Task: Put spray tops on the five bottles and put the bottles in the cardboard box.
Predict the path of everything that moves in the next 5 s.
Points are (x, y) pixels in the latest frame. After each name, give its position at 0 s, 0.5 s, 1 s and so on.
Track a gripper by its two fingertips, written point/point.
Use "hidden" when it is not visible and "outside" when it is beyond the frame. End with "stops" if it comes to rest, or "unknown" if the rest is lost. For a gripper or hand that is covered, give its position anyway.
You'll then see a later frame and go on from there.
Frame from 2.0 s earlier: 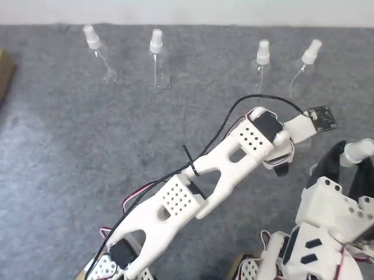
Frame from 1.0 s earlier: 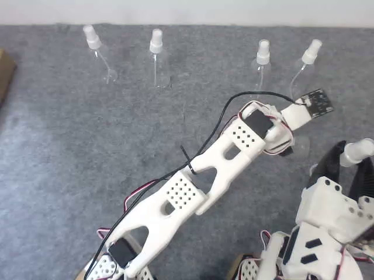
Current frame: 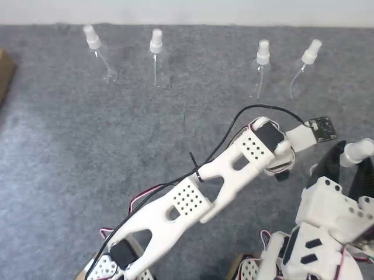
clear plastic bottle: (280, 153) (278, 158) (275, 164) (262, 171) (245, 179) (208, 175) (182, 166) (157, 164) (130, 166) stops
white spray top: (353, 154) (347, 152) (341, 150) (339, 149) (338, 149) (332, 147) (306, 139) (287, 129) (281, 120) stops
left gripper: (273, 143)/(280, 174) (267, 149)/(274, 180) (260, 155)/(267, 185) (245, 162)/(252, 191) (227, 170)/(236, 197) (192, 163)/(200, 192) (164, 153)/(170, 185) (145, 148)/(146, 181) (127, 145)/(124, 177) (121, 139)/(133, 170) (115, 136)/(159, 146)
right gripper: (344, 141)/(366, 156) (338, 140)/(360, 154) (331, 138)/(354, 152) (329, 137)/(352, 151) (328, 137)/(350, 151) (321, 137)/(344, 149) (294, 132)/(317, 140) (275, 123)/(297, 128) (270, 115)/(290, 118) stops

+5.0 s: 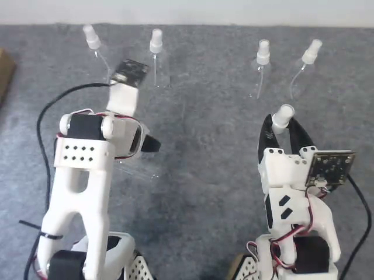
clear plastic bottle: (130, 166) (130, 166) (130, 166) (129, 165) (128, 163) (129, 162) (127, 156) (117, 142) (109, 130) (104, 123) (105, 117)
left gripper: (115, 136)/(159, 146) (111, 154)/(147, 146) (109, 171)/(138, 148) (115, 177)/(143, 154) (117, 174)/(144, 153) (118, 170)/(142, 151) (110, 159)/(137, 140) (101, 144)/(132, 125) (94, 132)/(127, 113) (88, 124)/(124, 108) (91, 112)/(124, 100)

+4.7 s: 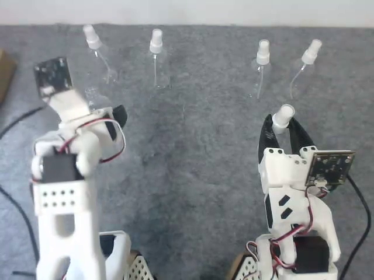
clear plastic bottle: (102, 121) (106, 115) (137, 122) (155, 129) (172, 138) (176, 146) (177, 148) stops
white spray top: (281, 120) (281, 120) (281, 120) (261, 123) (245, 122) (241, 113) (236, 105) (209, 86) (189, 96) (179, 99) (176, 98)
left gripper: (85, 121)/(123, 106) (95, 106)/(124, 97) (121, 111)/(154, 103) (137, 112)/(174, 111) (159, 117)/(193, 122) (167, 124)/(198, 131) (167, 125)/(199, 133) stops
right gripper: (270, 114)/(291, 118) (270, 115)/(291, 118) (270, 115)/(291, 118) (250, 120)/(270, 118) (233, 121)/(255, 117) (227, 110)/(255, 107) (218, 103)/(245, 92) (191, 86)/(225, 75) (172, 99)/(203, 84) (162, 103)/(192, 87) (162, 97)/(187, 85)

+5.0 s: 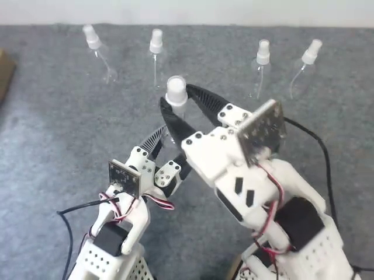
clear plastic bottle: (178, 149) (178, 149) (178, 149) (178, 150) (179, 150) (178, 149) (178, 149) (164, 140) (160, 132) (164, 112) (172, 92)
white spray top: (176, 98) (175, 105) (174, 110) (174, 115) (174, 120) (175, 123) (172, 124) (153, 115) (145, 112) (149, 88) (160, 63)
left gripper: (167, 124)/(202, 134) (167, 124)/(202, 134) (167, 124)/(202, 134) (168, 125)/(203, 135) (168, 127)/(203, 136) (167, 124)/(202, 135) (167, 124)/(201, 136) (147, 118)/(187, 120) (136, 114)/(181, 113) (143, 93)/(185, 93) (156, 70)/(194, 73)
right gripper: (162, 97)/(187, 85) (162, 106)/(183, 93) (161, 111)/(182, 100) (162, 117)/(182, 106) (162, 123)/(182, 111) (164, 130)/(184, 116) (162, 145)/(196, 118) (189, 133)/(228, 108) (209, 131)/(248, 112) (231, 126)/(269, 116) (253, 120)/(290, 119)

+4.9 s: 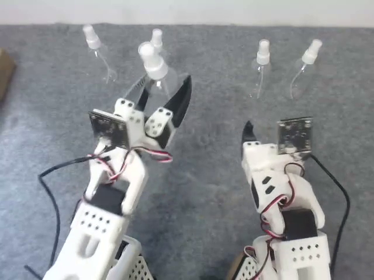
clear plastic bottle: (167, 94) (189, 84) (201, 79) (198, 81) (195, 84) (192, 83) (192, 84) (188, 93) (188, 89) stops
white spray top: (155, 65) (182, 55) (198, 51) (196, 55) (195, 60) (192, 60) (192, 61) (186, 73) (186, 67) stops
left gripper: (151, 72)/(190, 75) (177, 61)/(211, 64) (191, 56)/(221, 60) (189, 60)/(217, 65) (187, 65)/(212, 70) (183, 66)/(207, 71) (184, 66)/(210, 72) (175, 77)/(210, 81) (176, 75)/(207, 79) (174, 78)/(205, 83) (171, 81)/(203, 86)
right gripper: (249, 121)/(286, 118) (268, 116)/(307, 122) (280, 114)/(319, 125) stops

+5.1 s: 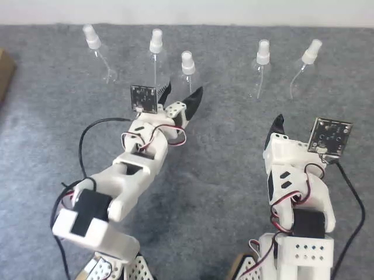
left gripper: (170, 81)/(202, 86) (162, 84)/(181, 87) (153, 87)/(159, 88) (144, 91)/(148, 92) (130, 94)/(134, 95) (127, 107)/(131, 108) (116, 125)/(119, 125) (116, 146)/(119, 146) (120, 167)/(123, 167) (121, 173)/(124, 173) (121, 175)/(124, 175)
right gripper: (282, 114)/(321, 125) (283, 112)/(306, 119) (284, 110)/(291, 113) (280, 115)/(284, 116) (271, 116)/(275, 117) (264, 115)/(268, 115) (254, 136)/(258, 136) (251, 161)/(255, 161) (250, 185)/(254, 185) (250, 190)/(254, 190) (250, 190)/(254, 190)

